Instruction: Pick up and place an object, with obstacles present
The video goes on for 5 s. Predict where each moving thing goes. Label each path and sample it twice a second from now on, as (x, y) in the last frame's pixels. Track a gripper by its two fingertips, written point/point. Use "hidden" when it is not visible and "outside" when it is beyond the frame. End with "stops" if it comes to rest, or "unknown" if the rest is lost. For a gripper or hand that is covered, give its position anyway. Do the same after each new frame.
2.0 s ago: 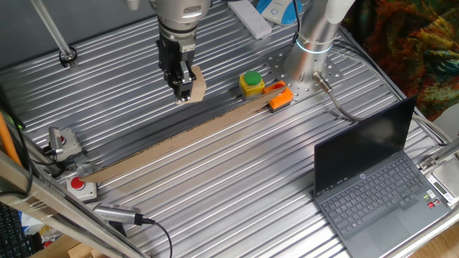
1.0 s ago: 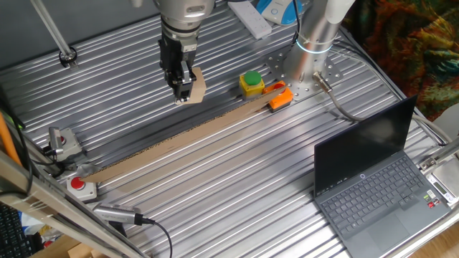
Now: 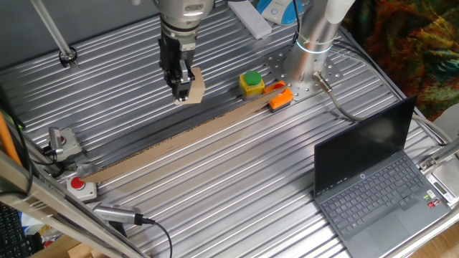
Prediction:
tan wooden block: (189, 86) (181, 77) (175, 73) (170, 71) (168, 70) stops
gripper: (175, 97)/(168, 78) (168, 87)/(160, 69) (159, 80)/(151, 60) (153, 84)/(145, 63) stops

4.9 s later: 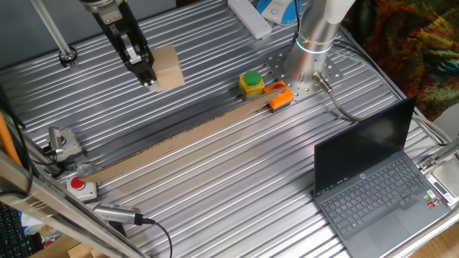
tan wooden block: (165, 70) (166, 70) (167, 70) (167, 70) (166, 70) (168, 70) (166, 70) (162, 75) (159, 80) (156, 86) (156, 94)
gripper: (153, 82)/(146, 64) (155, 83)/(149, 64) (153, 83)/(147, 63) (155, 83)/(148, 62) (153, 83)/(146, 62) (154, 83)/(148, 62) (153, 83)/(147, 61) (152, 87)/(146, 66) (145, 93)/(139, 73) (142, 98)/(137, 78) (142, 108)/(136, 88)

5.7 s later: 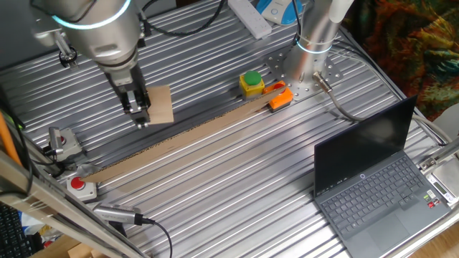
tan wooden block: (156, 105) (158, 106) (157, 105) (159, 103) (159, 101) (160, 101) (158, 102) (161, 105) (174, 116) (184, 123) (193, 129)
gripper: (143, 119)/(138, 96) (145, 118)/(140, 96) (144, 117)/(139, 96) (146, 117)/(137, 96) (147, 116)/(135, 96) (147, 116)/(134, 96) (147, 116)/(136, 96) (150, 122)/(140, 101) (162, 131)/(152, 109) (177, 142)/(168, 119) (187, 146)/(177, 123)

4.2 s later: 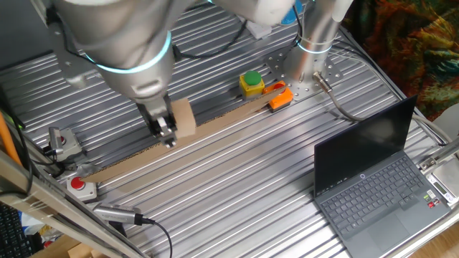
tan wooden block: (179, 120) (188, 125) (197, 131) (200, 134) (201, 136) (206, 133) (212, 127) stops
gripper: (165, 134)/(155, 111) (180, 143)/(171, 120) (187, 146)/(177, 123) (188, 150)/(179, 127) (188, 150)/(179, 128) (191, 146)/(183, 124) (198, 140)/(189, 119) stops

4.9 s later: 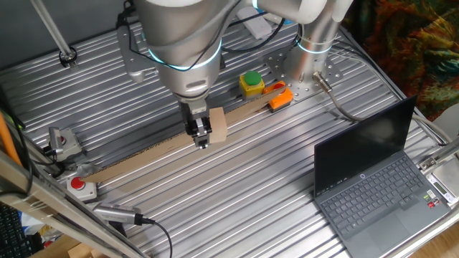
tan wooden block: (212, 127) (209, 130) (207, 133) (204, 137) (197, 149) (195, 154) stops
gripper: (199, 139)/(192, 118) (198, 140)/(191, 119) (196, 144)/(188, 124) (192, 151)/(184, 131) (186, 164)/(179, 144) (184, 167)/(178, 147) (183, 168)/(177, 148) stops

